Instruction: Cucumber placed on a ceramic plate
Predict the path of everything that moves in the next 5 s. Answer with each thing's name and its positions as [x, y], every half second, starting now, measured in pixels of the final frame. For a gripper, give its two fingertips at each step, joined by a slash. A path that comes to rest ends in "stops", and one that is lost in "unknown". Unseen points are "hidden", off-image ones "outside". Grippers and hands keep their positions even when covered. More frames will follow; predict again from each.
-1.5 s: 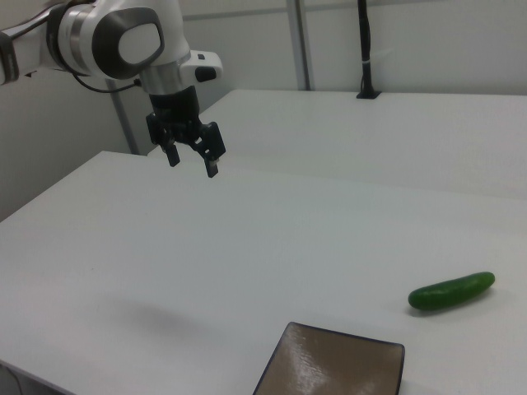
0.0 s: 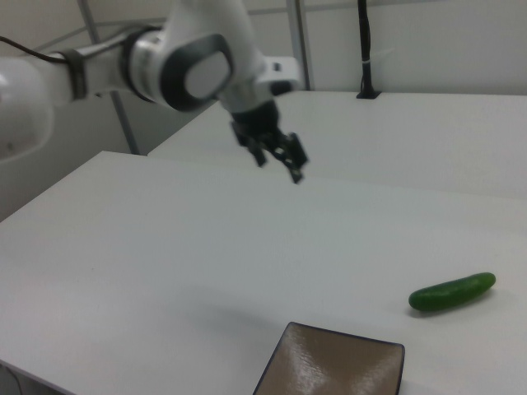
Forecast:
green cucumber: [452, 292] [452, 292] [452, 292] [452, 292] [452, 292] [439, 291] [418, 288] [396, 285] [373, 319] [349, 362] [338, 383]
gripper: [298, 180]/[265, 165] [397, 234]/[368, 210] [458, 278]/[430, 248] [474, 306]/[447, 276] [468, 304]/[454, 289] [472, 292]/[459, 280] [471, 287]/[456, 276] [423, 290]/[406, 279] [374, 317]/[356, 306] [358, 352]/[337, 341] [368, 364]/[323, 338]

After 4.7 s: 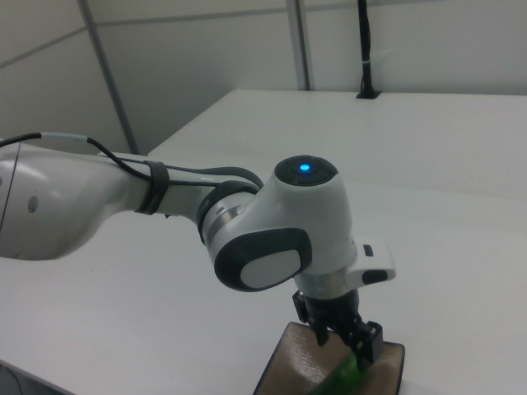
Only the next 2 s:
gripper: [363, 364]/[328, 343] [371, 355]/[327, 328] [332, 243]/[301, 217] [246, 192]/[216, 175] [203, 184]/[171, 175]

